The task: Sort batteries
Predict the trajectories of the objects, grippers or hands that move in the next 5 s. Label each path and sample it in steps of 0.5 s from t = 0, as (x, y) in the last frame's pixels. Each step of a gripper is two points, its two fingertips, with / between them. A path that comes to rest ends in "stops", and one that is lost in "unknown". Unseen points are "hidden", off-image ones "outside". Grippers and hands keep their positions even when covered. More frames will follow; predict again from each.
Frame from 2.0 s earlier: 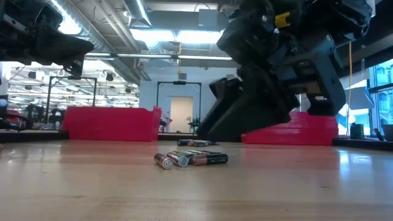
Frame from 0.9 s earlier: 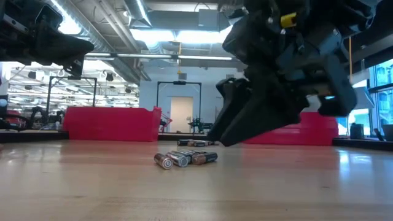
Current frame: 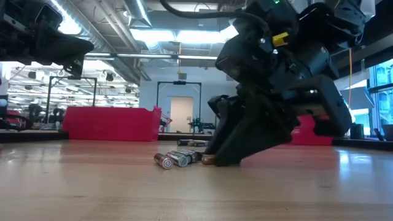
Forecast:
copper and black battery: (217, 160) (259, 112) (259, 89) (270, 103) hidden hidden hidden hidden hidden hidden hidden
copper and black battery: (198, 155) (198, 155) (198, 155) (198, 155) (198, 155) (198, 155) (198, 155) (198, 155) (198, 155) (198, 155) (212, 154)
robot's right gripper: (225, 176)/(215, 172) (249, 108)/(248, 109) (257, 91)/(257, 91) (267, 114)/(267, 114) (269, 127)/(272, 127) (271, 120)/(278, 120) (272, 83)/(278, 84) (235, 65)/(234, 72) (200, 108)/(199, 113) (194, 147)/(197, 147) (208, 139)/(210, 137)

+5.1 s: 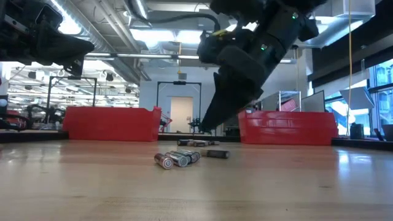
copper and black battery: (215, 154) (242, 150) (261, 150) (272, 148) (286, 148) hidden hidden hidden hidden hidden hidden
copper and black battery: (163, 161) (163, 161) (163, 161) (163, 161) (163, 161) (161, 161) (159, 161) (157, 161) (155, 161) stops
robot's right gripper: (204, 130)/(207, 131) (235, 147)/(239, 143) (256, 169)/(256, 168) (246, 127)/(246, 127) (286, 142)/(296, 140) (299, 157)/(303, 156) (379, 141)/(360, 141) outside/(382, 153) outside outside outside

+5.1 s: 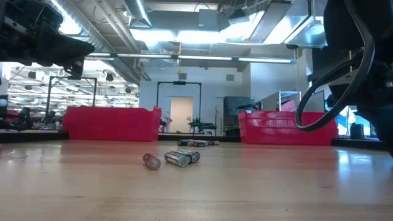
copper and black battery: hidden (319, 112) (282, 104) hidden hidden hidden hidden hidden hidden hidden hidden
robot's right gripper: outside (364, 145)/(362, 144) (259, 83)/(259, 83) (263, 118)/(263, 118) (263, 124)/(267, 124) (261, 93)/(265, 94) (218, 81)/(221, 83) (189, 94)/(191, 96) (180, 96)/(182, 99) (174, 71)/(167, 78) (183, 95)/(166, 96)

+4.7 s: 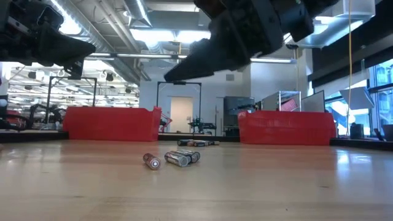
copper and black battery: (152, 161) (152, 161) (152, 161) (152, 161) (151, 161) (150, 161) (149, 160) (149, 161) (155, 159) (168, 154) (184, 150)
silver and black battery: (187, 157) (187, 157) (187, 157) (187, 157) (187, 157) (187, 157) (187, 157) (187, 157) (187, 157) (193, 156) (195, 156)
silver and black battery: (189, 155) (189, 155) (189, 155) (189, 155) (189, 155) (189, 155) (189, 155) (189, 155) (190, 155) (197, 154) (207, 154)
robot's left gripper: (94, 50)/(93, 49) (99, 54)/(98, 53) (100, 54)/(99, 53) (100, 55)/(99, 54) (100, 56)/(99, 55) (100, 60)/(99, 58) stops
robot's right gripper: (176, 74)/(167, 80) (167, 100)/(148, 95) (152, 81)/(114, 70) (244, 140)/(164, 128) (157, 120)/(126, 104) (155, 165)/(133, 150) (154, 164)/(140, 153) (150, 162)/(141, 152) (157, 167)/(153, 160) (157, 148)/(157, 143) (180, 152)/(180, 149)

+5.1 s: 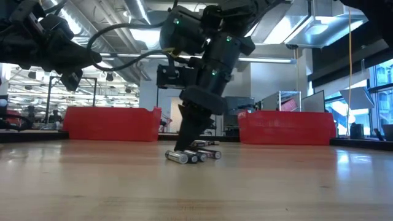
copper and black battery: (187, 150) (198, 144) (212, 150) (213, 151) (210, 132) (207, 98) hidden hidden hidden hidden hidden
robot's right gripper: (182, 153)/(183, 150) (185, 138)/(188, 136) (218, 142)/(210, 139) (230, 175)/(227, 174) (199, 121)/(199, 121) (199, 88)/(200, 88) (238, 106)/(238, 106) (266, 111)/(266, 111) (258, 119)/(259, 119) (259, 126)/(260, 126) (255, 112)/(262, 113)

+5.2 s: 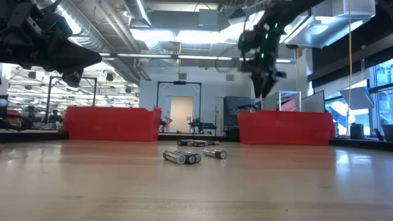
silver and black battery: (215, 153) (215, 153) (215, 153) (215, 153) (215, 153) (215, 153) (228, 153) (186, 111) (146, 69) (140, 72) (140, 93)
robot's right gripper: (256, 97)/(262, 97) (226, 70)/(229, 71) (232, 91)/(232, 94) (244, 98)/(239, 105) (215, 74)/(213, 86) (206, 126)/(215, 132) (216, 165)/(220, 162) (209, 162)/(209, 162) (141, 55)/(142, 55) (135, 62)/(135, 62) (135, 93)/(135, 94)

